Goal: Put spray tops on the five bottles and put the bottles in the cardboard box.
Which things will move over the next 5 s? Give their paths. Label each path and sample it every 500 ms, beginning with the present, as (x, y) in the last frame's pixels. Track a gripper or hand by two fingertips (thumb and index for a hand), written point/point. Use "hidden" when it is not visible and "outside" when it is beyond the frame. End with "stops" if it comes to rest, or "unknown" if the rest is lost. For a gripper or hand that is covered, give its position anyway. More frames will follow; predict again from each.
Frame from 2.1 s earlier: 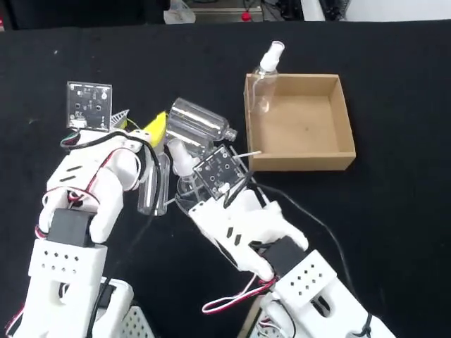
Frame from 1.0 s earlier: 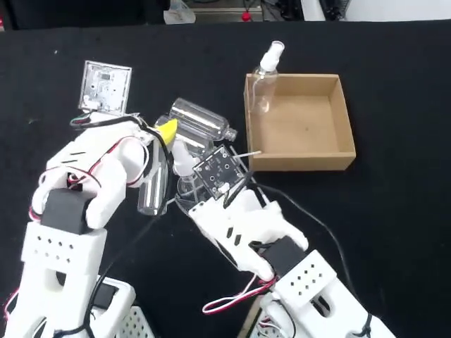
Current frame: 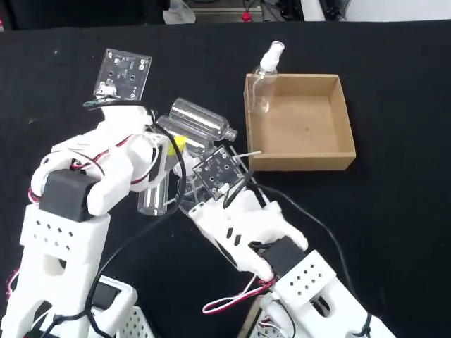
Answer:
clear plastic bottle: (192, 193) (192, 193) (193, 193) (193, 194) (193, 194) (192, 194) (192, 194) (195, 191) (231, 172) (281, 144) (300, 117)
white spray top with bent tube: (187, 168) (186, 167) (185, 167) (186, 170) (185, 169) (184, 168) (186, 169) (191, 168) (230, 147) (286, 118) (309, 89)
left gripper: (185, 138)/(155, 132) (180, 124)/(149, 121) (178, 120)/(148, 119) (188, 146)/(164, 143) (185, 143)/(161, 139) (174, 123)/(147, 122) (173, 136)/(149, 135) (168, 144)/(149, 143) (157, 141)/(136, 141) (169, 168)/(148, 166) (170, 176)/(149, 174)
right gripper: (175, 194)/(204, 173) (175, 194)/(204, 173) (175, 194)/(204, 173) (175, 194)/(205, 174) (175, 194)/(205, 174) (174, 194)/(204, 174) (174, 194)/(204, 174) (177, 190)/(208, 171) (210, 165)/(245, 150) (260, 129)/(299, 122) (282, 99)/(320, 99)

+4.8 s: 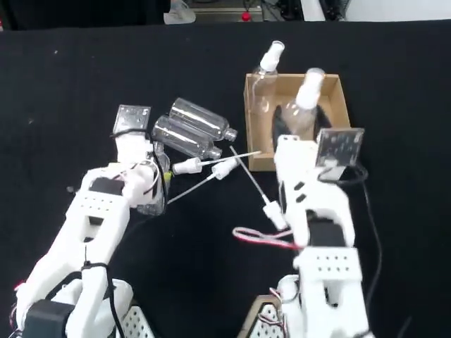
clear plastic bottle: (297, 127) (304, 103) (307, 87) (302, 93) (301, 95) (295, 94) (293, 94) (294, 94) stops
white spray top with bent tube: (307, 99) (313, 76) (317, 61) (312, 68) (310, 70) (303, 69) (301, 68) (302, 68) stops
right gripper: (278, 106)/(319, 106) (288, 88)/(323, 89) (293, 75)/(325, 77) (289, 80)/(319, 83) (288, 80)/(319, 84) (281, 79)/(313, 82) (279, 79)/(311, 82) (280, 78)/(312, 82) (281, 78)/(313, 82) stops
human hand: outside outside outside (330, 335)/(337, 326) (329, 332)/(332, 315) (321, 332)/(320, 316) (320, 335)/(321, 321) (322, 336)/(322, 324) (330, 337)/(331, 326) (334, 335)/(333, 324) (335, 336)/(333, 325)

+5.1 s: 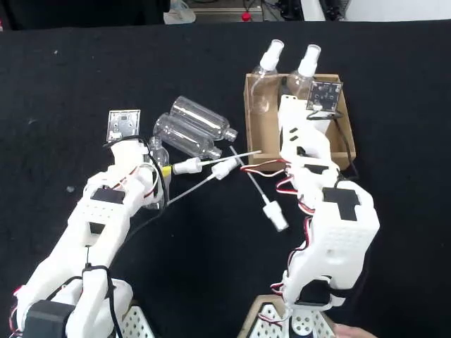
clear plastic bottle: (297, 94) (297, 94) (297, 94) (297, 94) (299, 94) (300, 94) (298, 99) (293, 112) (288, 125) (286, 131) (286, 131)
right gripper: (284, 77)/(316, 80) (284, 77)/(316, 80) (284, 77)/(316, 80) (284, 77)/(316, 80) (285, 77)/(318, 79) (288, 77)/(321, 78) (288, 77)/(321, 78) (288, 77)/(322, 79) (288, 77)/(322, 79) (301, 93)/(331, 97) (309, 114)/(335, 124)
human hand: (335, 336)/(333, 325) (335, 337)/(333, 327) (328, 337)/(328, 330) (328, 337)/(328, 330) (327, 337)/(326, 332) (326, 337)/(323, 333) (328, 337)/(327, 333) (333, 337)/(336, 332) (339, 337)/(345, 331) outside outside

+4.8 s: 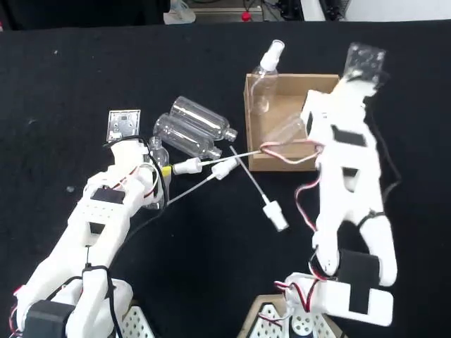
clear plastic bottle: (287, 131) (285, 131) (284, 132) (284, 132) (282, 131) (279, 130) (279, 134) (283, 133) (289, 143) (296, 156) (346, 156)
white spray top with straight tube: (208, 163) (208, 163) (208, 163) (208, 163) (208, 162) (207, 161) (207, 164) (207, 164) (208, 172) (209, 178) (209, 178)
right gripper: (312, 114)/(340, 120) (304, 113)/(328, 130) (297, 114)/(320, 132) (294, 115)/(316, 134) (292, 115)/(311, 134) (290, 115)/(306, 135) (290, 117)/(304, 135) (297, 115)/(310, 132) (297, 121)/(314, 136) (299, 131)/(318, 142) (344, 130)/(369, 139)

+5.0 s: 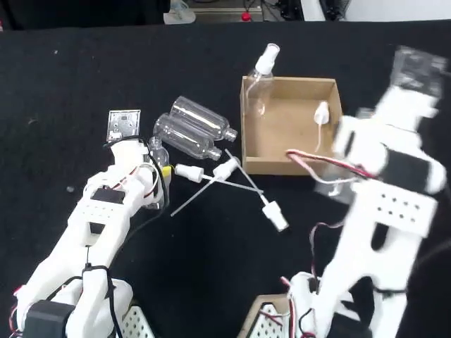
clear plastic bottle: (346, 156) (412, 149) (415, 143) (418, 138) (418, 146) (417, 157) (418, 162) stops
right gripper: (344, 130)/(369, 139) (404, 125)/(433, 138) (409, 118)/(437, 132) (412, 117)/(445, 132) (413, 125)/(446, 140) (413, 134)/(446, 150) (412, 141)/(449, 168) (411, 147)/(450, 186) (411, 146)/(450, 190) (402, 142)/(450, 180) (352, 146)/(412, 165)

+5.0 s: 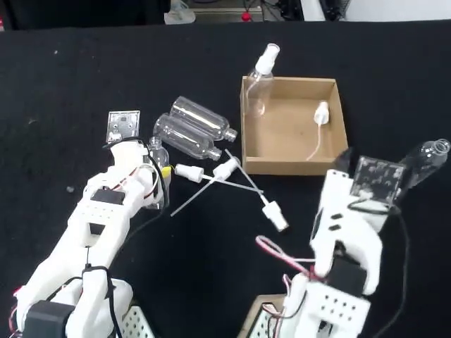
white spray top with bent tube: (320, 125) (320, 125) hidden hidden hidden hidden (314, 125) (314, 125) (313, 126) (320, 126) (329, 125)
right gripper: (352, 146)/(412, 165) (316, 142)/(376, 149) (314, 134)/(363, 139) (312, 125)/(351, 129) (310, 116)/(338, 118) (308, 119)/(332, 121) (314, 121)/(335, 124) (316, 115)/(334, 125) (315, 116)/(329, 125) (323, 114)/(335, 121) (334, 110)/(344, 116)

